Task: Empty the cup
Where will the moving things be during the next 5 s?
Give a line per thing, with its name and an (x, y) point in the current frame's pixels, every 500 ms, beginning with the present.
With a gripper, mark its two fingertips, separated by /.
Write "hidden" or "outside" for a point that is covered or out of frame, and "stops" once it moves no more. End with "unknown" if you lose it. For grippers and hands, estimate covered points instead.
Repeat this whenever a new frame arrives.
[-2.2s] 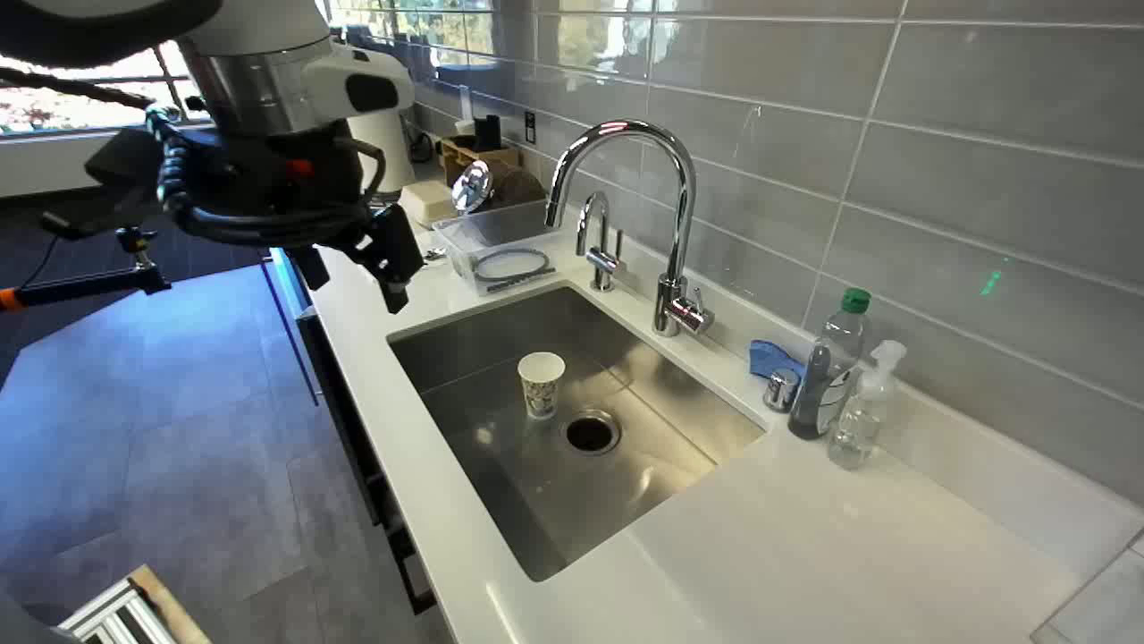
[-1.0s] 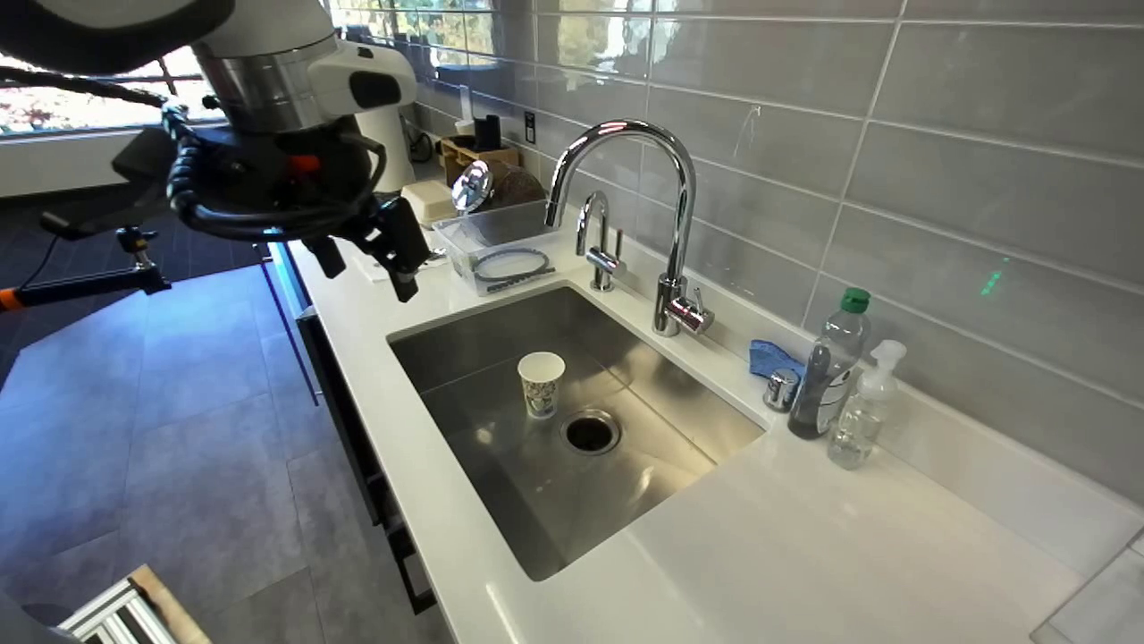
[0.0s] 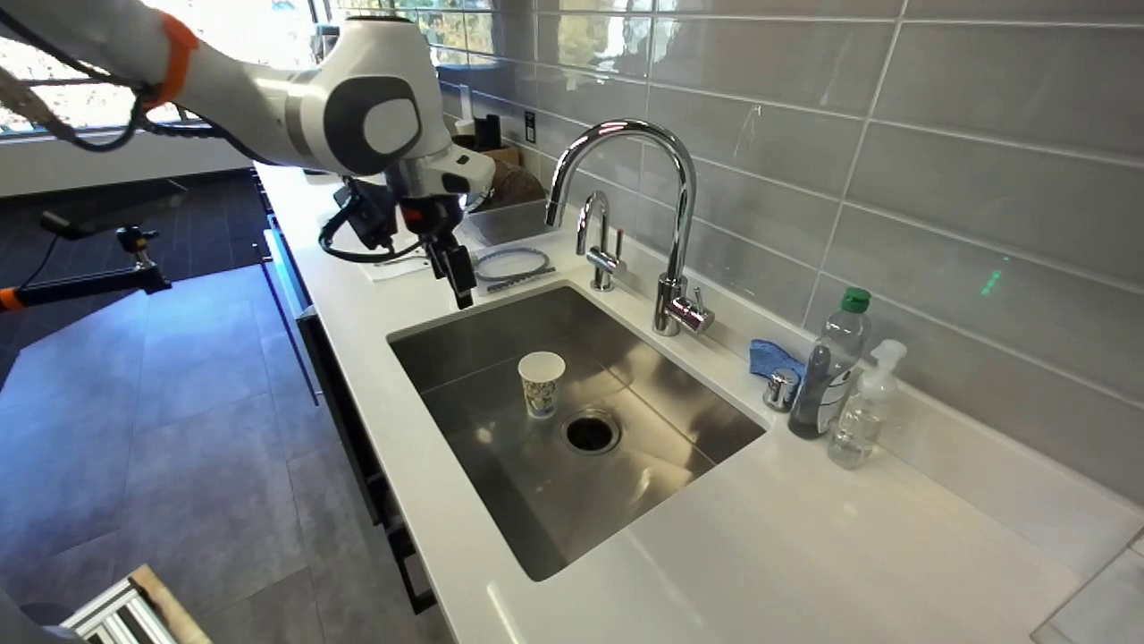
patterned paper cup: (540, 385) (540, 385) (540, 385) (540, 385) (540, 385) (540, 385) (540, 385) (540, 385) (540, 385) (545, 378) (541, 360)
gripper: (466, 305)/(443, 278) (487, 322)/(474, 295) (494, 332)/(482, 306) (504, 330)/(492, 302) (530, 345)/(519, 315) (534, 350)/(524, 324) (538, 351)/(535, 341) (539, 355)/(534, 345) (535, 360)/(533, 354) (547, 359)/(547, 358) (543, 337)/(542, 336)

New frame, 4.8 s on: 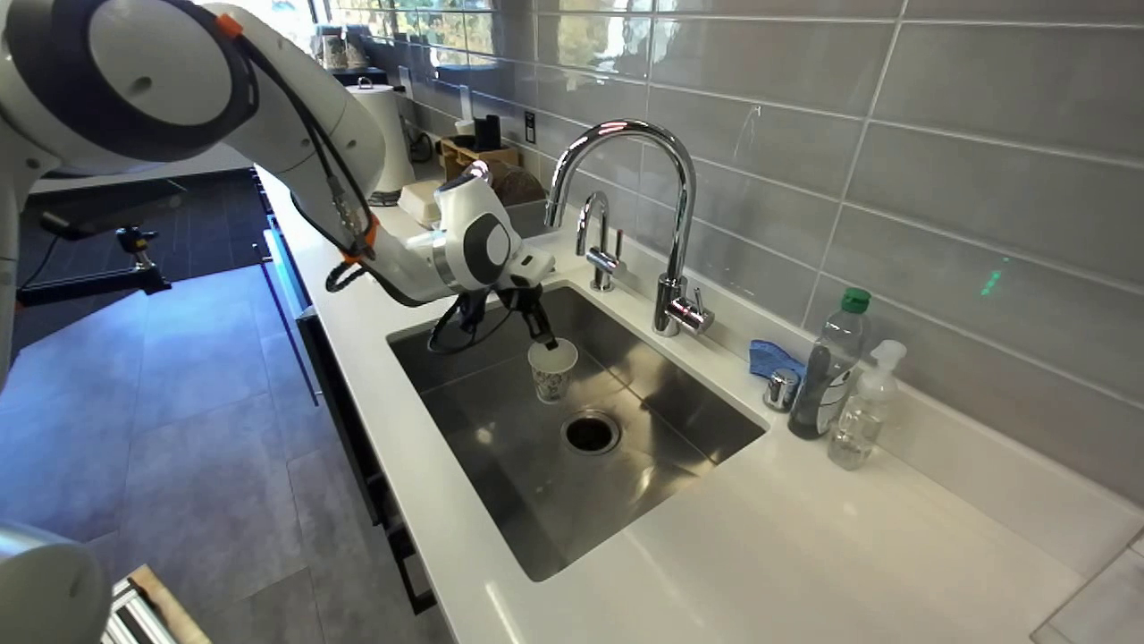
patterned paper cup: (552, 368) (526, 348) (517, 329) (518, 315) (525, 304) (529, 295) (529, 290) hidden hidden hidden hidden
gripper: (552, 346)/(552, 345) (529, 324)/(529, 323) (518, 310)/(517, 308) (522, 294)/(522, 293) (537, 289)/(537, 287) (538, 285)/(538, 283) (539, 270)/(539, 268) (543, 265)/(543, 263) (536, 263)/(536, 261) (534, 252)/(534, 250) (527, 244)/(527, 242)

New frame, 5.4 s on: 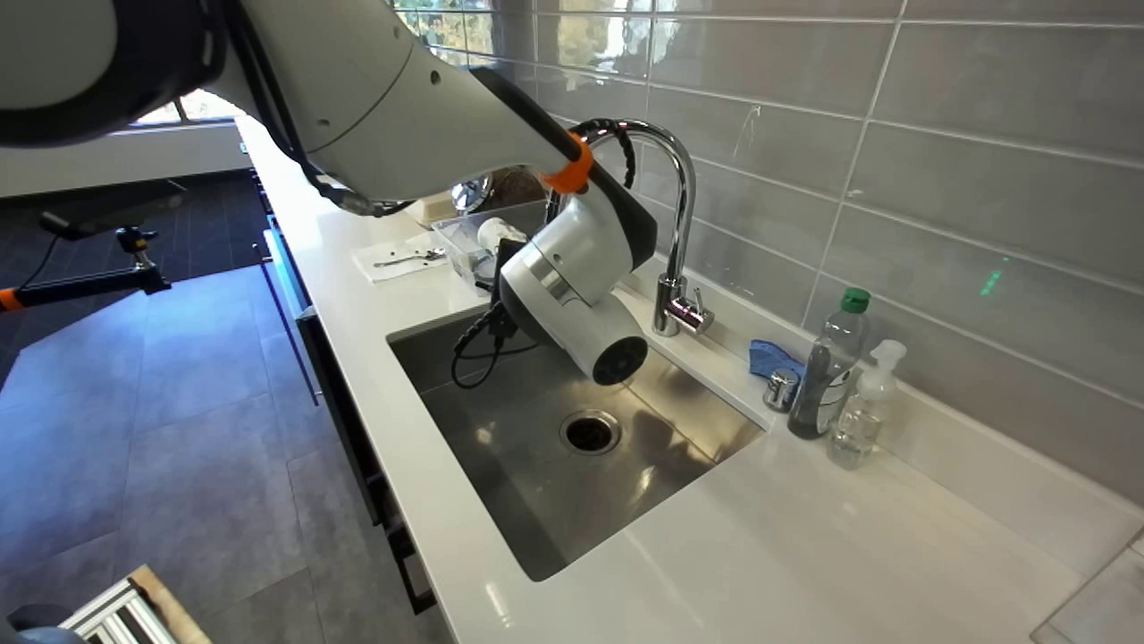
patterned paper cup: (508, 249) hidden (515, 299) (528, 348) (556, 392) (579, 375) (577, 359) (545, 341) (490, 301) (438, 269) (415, 256)
gripper: (528, 245)/(528, 243) (530, 264)/(531, 262) (523, 279)/(523, 277) (525, 318)/(524, 316) (553, 371)/(552, 369) (573, 343)/(572, 343) (581, 339)/(580, 338) (533, 315)/(532, 315) (479, 276)/(477, 275) (421, 247)/(420, 247) (396, 237)/(394, 237)

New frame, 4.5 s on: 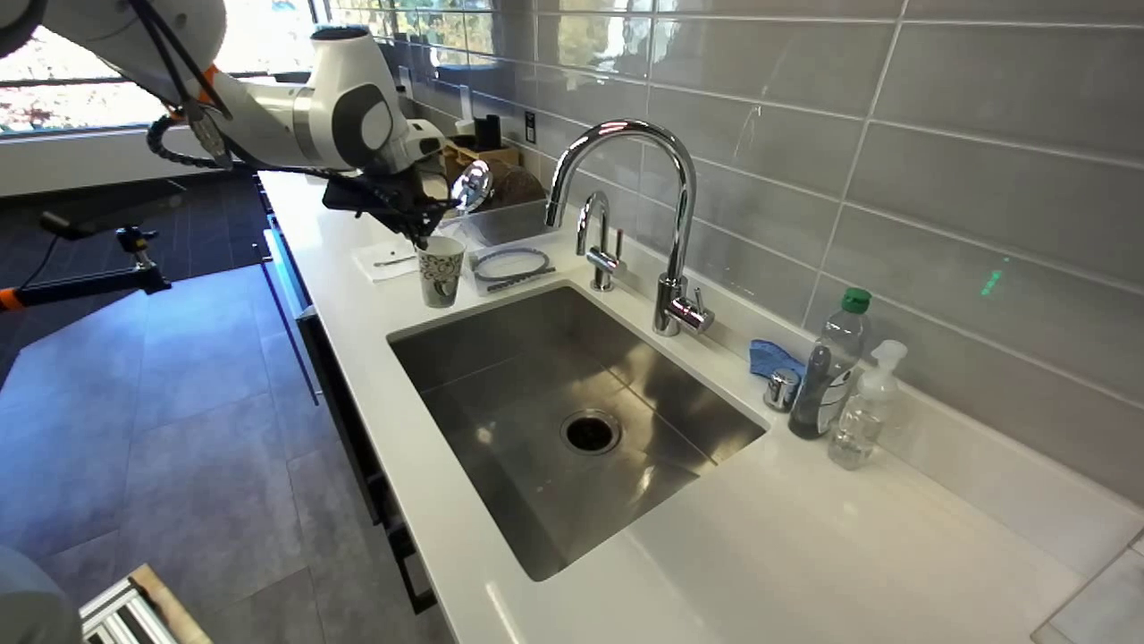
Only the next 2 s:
patterned paper cup: (440, 270) (416, 257) (423, 267) stops
gripper: (424, 249)/(422, 248) (396, 236)/(394, 236) (405, 250)/(403, 250) (415, 234)/(391, 237) (450, 223)/(404, 223)

